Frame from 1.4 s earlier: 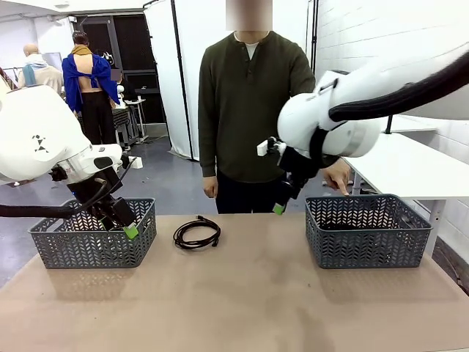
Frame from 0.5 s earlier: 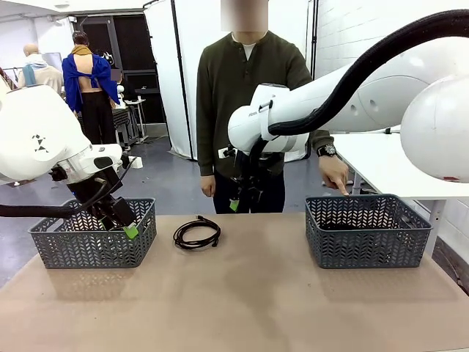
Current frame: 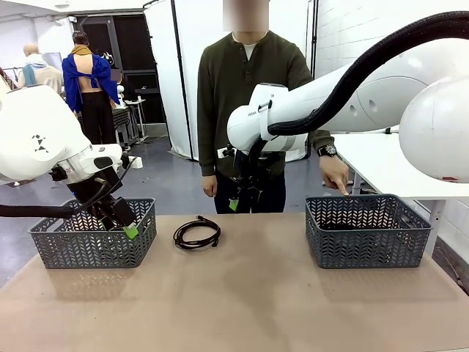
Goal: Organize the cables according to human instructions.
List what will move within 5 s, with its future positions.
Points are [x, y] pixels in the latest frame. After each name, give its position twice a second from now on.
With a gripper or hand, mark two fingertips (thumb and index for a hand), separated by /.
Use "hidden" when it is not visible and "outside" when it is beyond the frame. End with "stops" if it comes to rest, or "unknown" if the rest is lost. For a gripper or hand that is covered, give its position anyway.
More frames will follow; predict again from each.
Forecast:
robot's right gripper: [254, 201]/[233, 209] [254, 202]/[232, 209] [247, 208]/[224, 214] [242, 214]/[219, 219] [240, 217]/[215, 220] [239, 217]/[215, 220] [239, 223]/[214, 225] [239, 223]/[213, 223] [238, 226]/[213, 226] [238, 229]/[213, 229] [239, 231]/[214, 232]

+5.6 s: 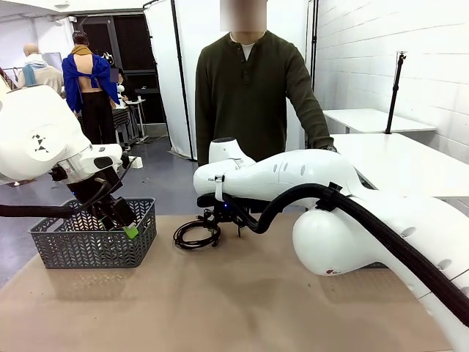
coiled black cable: [197, 234] [201, 234] [205, 235] [209, 233] [212, 221] [225, 214] [232, 208] [234, 206] [246, 200] [275, 193] [310, 189]
hand on the right: [332, 186]/[347, 195] [332, 186]/[347, 195] [332, 186]/[347, 195] [330, 187]/[344, 195] [318, 189]/[328, 197] [291, 192]/[296, 194] [285, 194]/[289, 195] stops
robot's right gripper: [239, 236]/[214, 237] [238, 237]/[217, 237] [233, 236]/[226, 237] [231, 235]/[228, 236] [232, 221]/[230, 221] [246, 209]/[243, 210] [252, 195]/[250, 196] [252, 196]/[250, 197] [256, 190]/[254, 191] [282, 173]/[280, 175] [312, 176]/[311, 178]

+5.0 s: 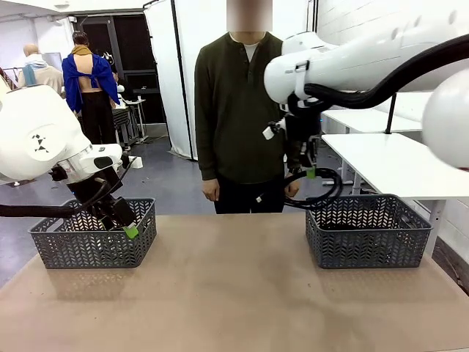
coiled black cable: [310, 189] [327, 190] [329, 191] [339, 191] [353, 193] [357, 198] [357, 205] [356, 212] [354, 219] [355, 233] [355, 233]
robot's right gripper: [312, 176]/[311, 178] [334, 180]/[333, 182] [332, 180]/[331, 181] [339, 179]/[338, 181] [355, 182]/[355, 183] [354, 187]/[354, 188] [356, 194]/[356, 195] [354, 196]/[354, 197] [354, 196]/[355, 199] [356, 188]/[356, 196] [356, 184]/[356, 195]

